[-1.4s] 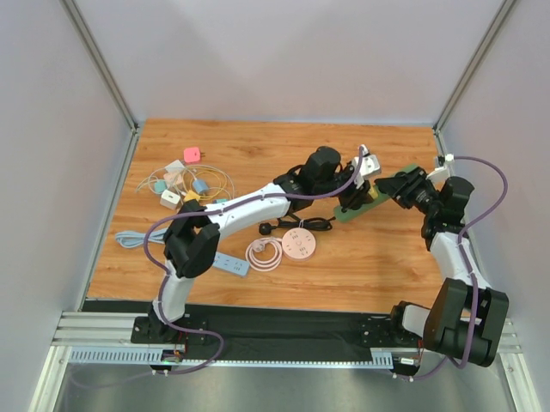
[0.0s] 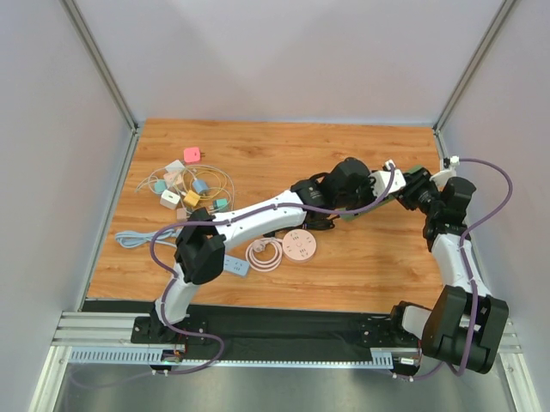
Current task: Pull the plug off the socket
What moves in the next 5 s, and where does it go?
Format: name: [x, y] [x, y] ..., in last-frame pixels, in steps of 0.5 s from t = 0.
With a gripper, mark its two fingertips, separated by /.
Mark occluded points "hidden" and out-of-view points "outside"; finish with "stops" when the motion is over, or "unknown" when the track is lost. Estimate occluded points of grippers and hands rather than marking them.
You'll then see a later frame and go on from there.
yellow plug: hidden [359, 158] [282, 169] [199, 192] [196, 201] [200, 204] stops
green power strip: [382, 192] [387, 194] [388, 195] [388, 195] [389, 195] [390, 195] [393, 195] [394, 185] [380, 177] [370, 180] [370, 182]
robot's left gripper: [372, 191]/[376, 200] [359, 161]/[363, 167] [304, 172]/[309, 177] [195, 197]/[201, 193] [188, 204]/[194, 200] [180, 200]/[197, 189] [170, 182]/[195, 175] [172, 196]/[199, 196] [171, 200]/[199, 201] stops
robot's right gripper: [383, 181]/[387, 185] [391, 183]/[395, 187] [391, 183]/[395, 187] [392, 183]/[396, 188] [393, 184]/[397, 189] [393, 184]/[398, 189] [395, 183]/[399, 188] [402, 171]/[405, 177] [387, 159]/[390, 165] [374, 175]/[379, 183] [379, 178]/[395, 191]

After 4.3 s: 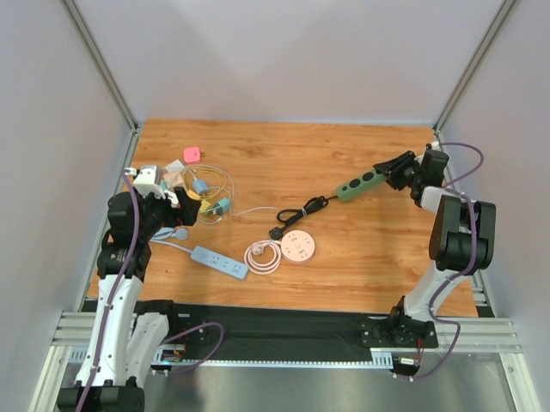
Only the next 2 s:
robot's right gripper: [376, 167]/[379, 172] [372, 181]/[385, 195] [377, 179]/[395, 187] [380, 190]/[404, 188] [401, 193]/[432, 198]

